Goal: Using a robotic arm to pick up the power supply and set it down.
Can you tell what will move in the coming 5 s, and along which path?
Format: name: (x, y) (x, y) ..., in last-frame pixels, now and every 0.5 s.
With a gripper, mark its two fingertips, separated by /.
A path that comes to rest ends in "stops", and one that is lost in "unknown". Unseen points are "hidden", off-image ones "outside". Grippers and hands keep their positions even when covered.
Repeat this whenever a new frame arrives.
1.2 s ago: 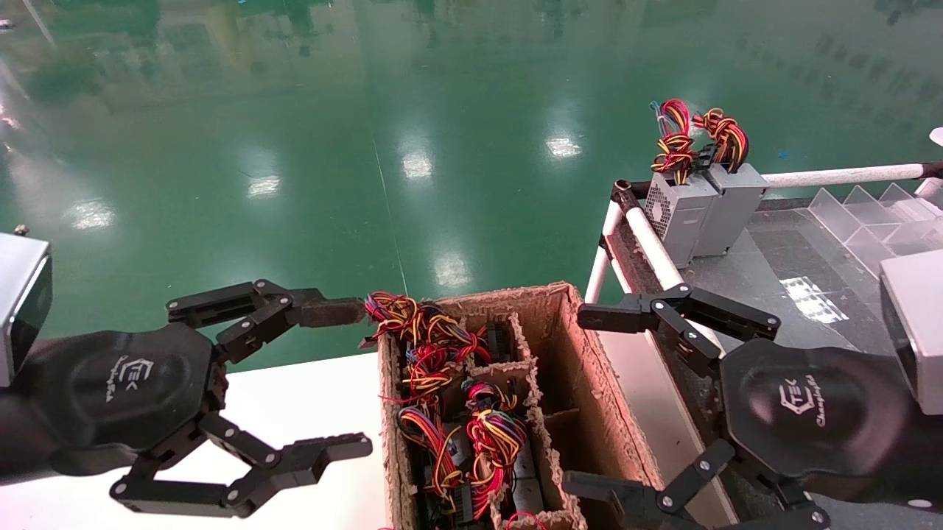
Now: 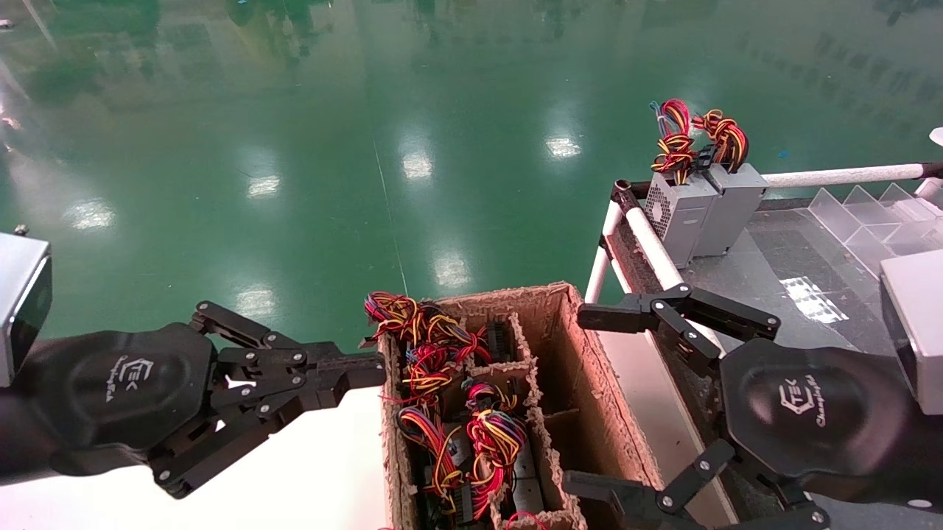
gray power supply with colored cables: (510, 480) (510, 480) (510, 480) (510, 480) (510, 480) (509, 480) (510, 473) (513, 461) (572, 358) (659, 225) (804, 239)
robot's left gripper: (388, 377)/(386, 357) (388, 373)/(387, 362) (386, 393)/(383, 344) (376, 430)/(370, 316) (363, 453)/(357, 302) stops
robot's right gripper: (597, 485)/(600, 356) (597, 486)/(600, 356) (588, 458)/(598, 352) (549, 473)/(563, 396) (520, 483)/(533, 417) (510, 471)/(520, 428) (509, 454)/(513, 438) (514, 402)/(516, 395) (582, 257)/(585, 251) (722, 124)/(726, 117) (842, 137)/(847, 132)

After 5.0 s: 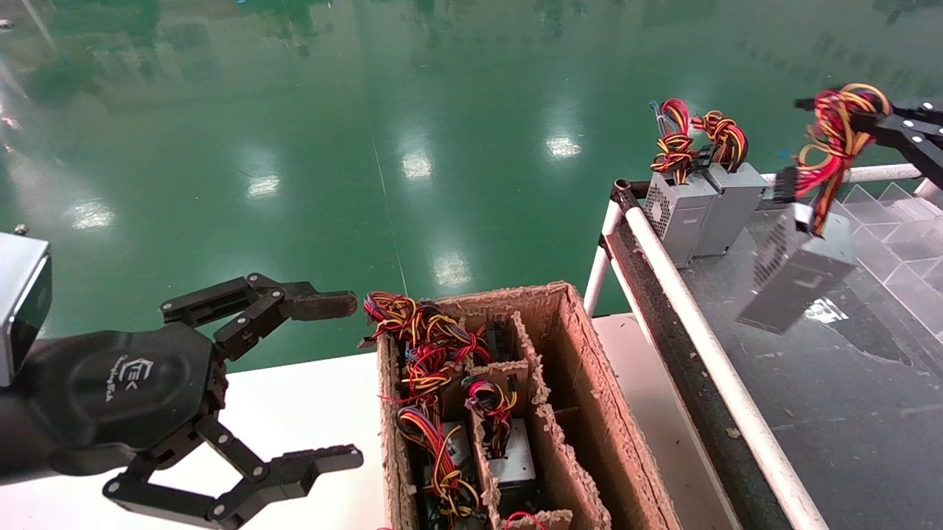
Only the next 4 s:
gray power supply with colored cables: (804, 239) (766, 269) (712, 236) (703, 234) (695, 233) (687, 231) stops
robot's right gripper: (842, 137)/(847, 132) (812, 172)/(817, 168) (748, 145)/(753, 141) (733, 134)/(738, 130) (734, 138)/(740, 132) (742, 132)/(762, 115) (729, 131)/(769, 96) (693, 164)/(738, 114) (647, 244)/(680, 176)

